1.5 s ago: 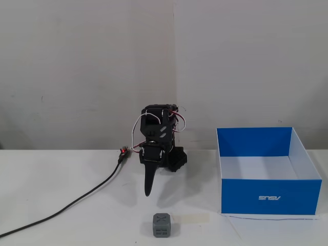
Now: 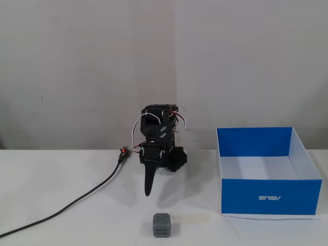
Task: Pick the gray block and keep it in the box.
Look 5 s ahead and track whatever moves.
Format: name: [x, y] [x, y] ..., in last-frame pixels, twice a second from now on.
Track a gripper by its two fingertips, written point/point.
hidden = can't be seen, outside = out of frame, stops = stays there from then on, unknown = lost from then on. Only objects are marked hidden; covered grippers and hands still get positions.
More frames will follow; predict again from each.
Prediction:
gray block: [162, 226] [162, 226] [162, 226] [162, 226] [162, 226] [162, 226] [162, 226] [162, 226] [162, 226] [164, 223] [173, 209]
gripper: [150, 196]/[150, 196] [151, 196]/[151, 196] [152, 196]/[152, 196] [152, 193]/[152, 193] [152, 187]/[152, 187] [156, 193]/[155, 195] [159, 202]/[157, 212] [160, 211]/[158, 224] [162, 217]/[160, 232] [163, 221]/[162, 236] [163, 224]/[162, 231]

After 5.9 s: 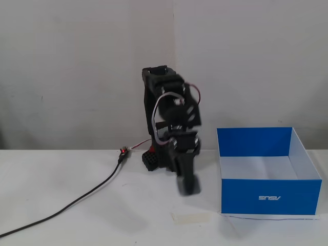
gray block: [189, 185] [229, 157] [259, 141] [267, 157] [266, 171] stops
gripper: [187, 193]/[190, 196] [234, 153]/[242, 149] [259, 145]/[268, 141] [262, 148]/[278, 141] [250, 151]/[250, 151] [202, 167]/[202, 167] [150, 179]/[150, 179] [144, 191]/[144, 191] [145, 192]/[145, 192] [146, 198]/[146, 198] [146, 198]/[146, 198]

